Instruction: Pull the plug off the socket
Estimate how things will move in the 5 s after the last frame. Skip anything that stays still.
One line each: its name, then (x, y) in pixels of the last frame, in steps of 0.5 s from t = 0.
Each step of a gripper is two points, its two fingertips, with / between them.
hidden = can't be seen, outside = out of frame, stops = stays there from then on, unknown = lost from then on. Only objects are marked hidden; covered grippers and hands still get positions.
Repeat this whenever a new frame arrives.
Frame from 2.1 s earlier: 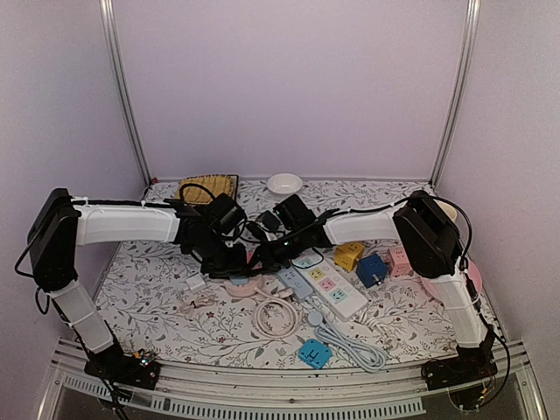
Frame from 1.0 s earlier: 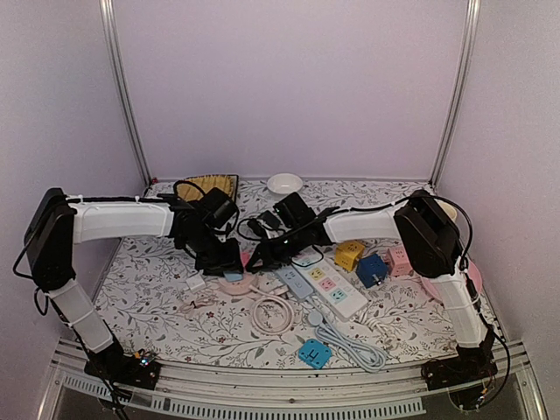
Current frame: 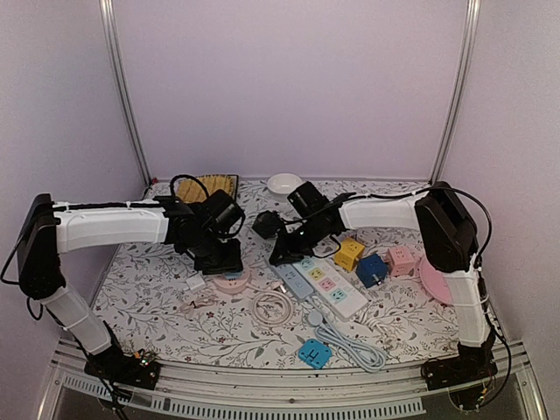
light blue plug: (232, 271) (209, 253) (194, 261) (197, 260) (199, 259) stops
round pink socket: (231, 277) (231, 277) (231, 277) (231, 277) (231, 277) (231, 277) (234, 276) (235, 272) (238, 268) (240, 271) (238, 282)
robot's left gripper: (226, 270)/(241, 268) (203, 251)/(217, 246) (184, 260)/(200, 253) (184, 251)/(209, 241) (213, 242)/(244, 233) (215, 259)/(245, 256) (222, 260)/(244, 257) (223, 258)/(245, 253) (225, 255)/(247, 246) (227, 258)/(248, 248) (223, 270)/(244, 260)
robot's right gripper: (271, 262)/(273, 263) (275, 255)/(277, 256) (281, 246)/(285, 245) (285, 246)/(289, 246) (289, 242)/(297, 242) (293, 243)/(303, 242) (285, 247)/(296, 247) (275, 260)/(284, 260) (262, 260)/(275, 262) (259, 266)/(271, 269) (257, 263)/(266, 265)

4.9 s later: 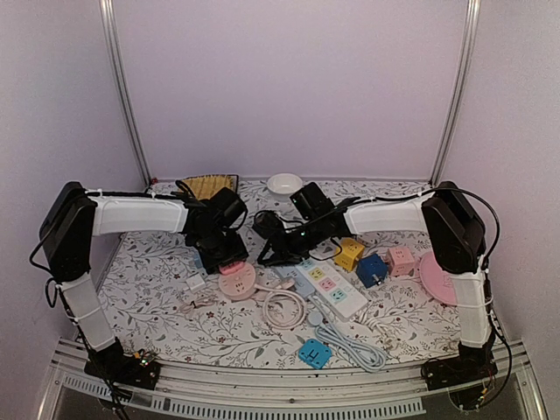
pink plug: (231, 265) (231, 265) (231, 266) (231, 264) (227, 260) (211, 252) (221, 238) (230, 245) stops
robot's left gripper: (223, 270)/(244, 260) (223, 271)/(244, 260) (222, 270)/(243, 260) (221, 267)/(243, 259) (220, 262)/(243, 255) (197, 255)/(219, 244) (211, 239)/(233, 230) (220, 250)/(241, 243) (218, 253)/(243, 246) (216, 244)/(246, 235) (204, 211)/(236, 201)
robot's right gripper: (259, 263)/(268, 265) (247, 275)/(249, 275) (245, 283)/(246, 283) (245, 282)/(246, 283) (247, 282)/(248, 282) (253, 264)/(254, 265) (284, 198)/(291, 199) (340, 201)/(352, 202) (347, 212)/(360, 213) (342, 213)/(364, 214) (342, 212)/(371, 214)

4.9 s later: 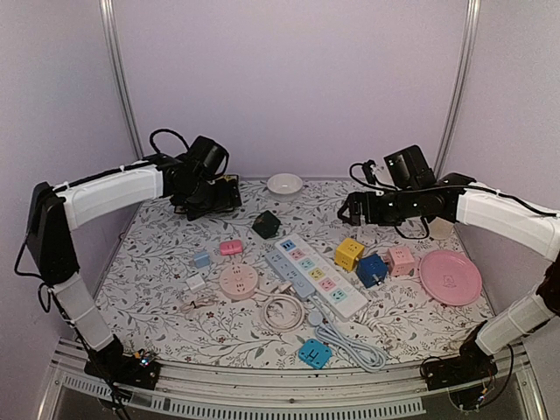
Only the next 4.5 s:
robot's left gripper: (206, 212)/(238, 202) (183, 198)/(215, 188) (156, 205)/(188, 198) (139, 206)/(171, 200) (124, 219)/(155, 211) (113, 219)/(143, 214) (123, 216)/(153, 214) (128, 215)/(158, 215) stops
robot's right gripper: (339, 214)/(369, 216) (367, 199)/(396, 206) (397, 198)/(428, 205) (431, 205)/(459, 215) (426, 215)/(456, 217) stops

